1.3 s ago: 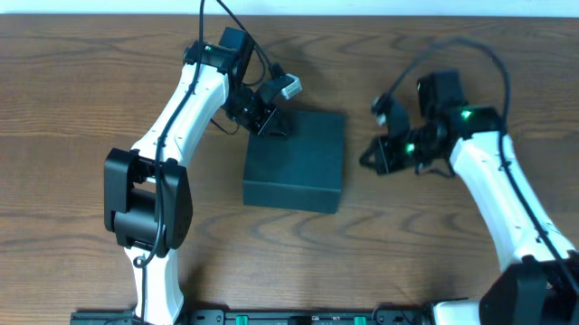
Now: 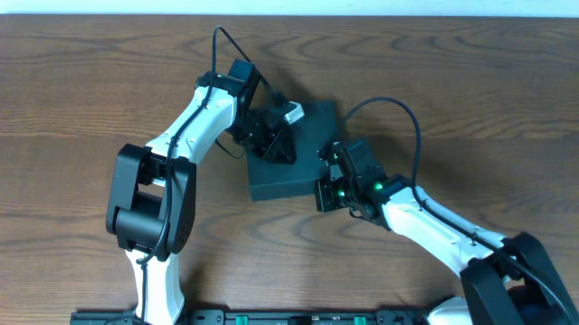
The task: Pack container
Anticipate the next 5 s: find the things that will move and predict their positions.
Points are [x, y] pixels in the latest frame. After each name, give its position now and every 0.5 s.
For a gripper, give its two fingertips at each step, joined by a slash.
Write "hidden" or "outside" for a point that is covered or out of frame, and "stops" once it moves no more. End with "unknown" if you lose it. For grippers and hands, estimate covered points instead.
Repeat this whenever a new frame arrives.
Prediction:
robot's left gripper: [293, 162]/[293, 162] [293, 162]/[293, 162] [288, 159]/[289, 159] [224, 101]/[225, 101] [154, 134]/[184, 142] [133, 208]/[193, 222] [130, 212]/[190, 226] [42, 257]/[120, 248] [84, 236]/[139, 218] [108, 228]/[154, 209] [118, 223]/[160, 204]
robot's right gripper: [316, 193]/[316, 193] [306, 196]/[306, 196] [319, 171]/[319, 171] [386, 146]/[386, 146] [368, 154]/[397, 145] [362, 181]/[397, 175] stops

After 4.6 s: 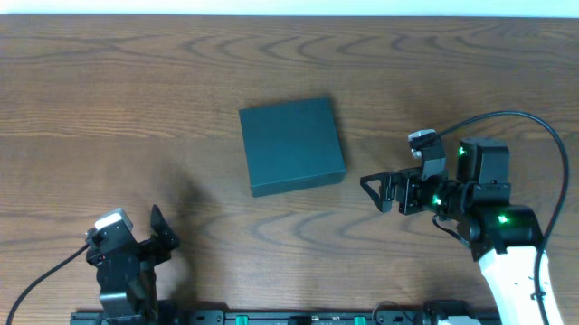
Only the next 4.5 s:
robot's right gripper: [363, 181]/[398, 174] [363, 181]/[398, 174] [363, 181]/[398, 174] [363, 181]/[398, 174] [384, 189]/[429, 173] [407, 211]/[461, 192] [393, 222]/[440, 205] [389, 227]/[433, 210] stops

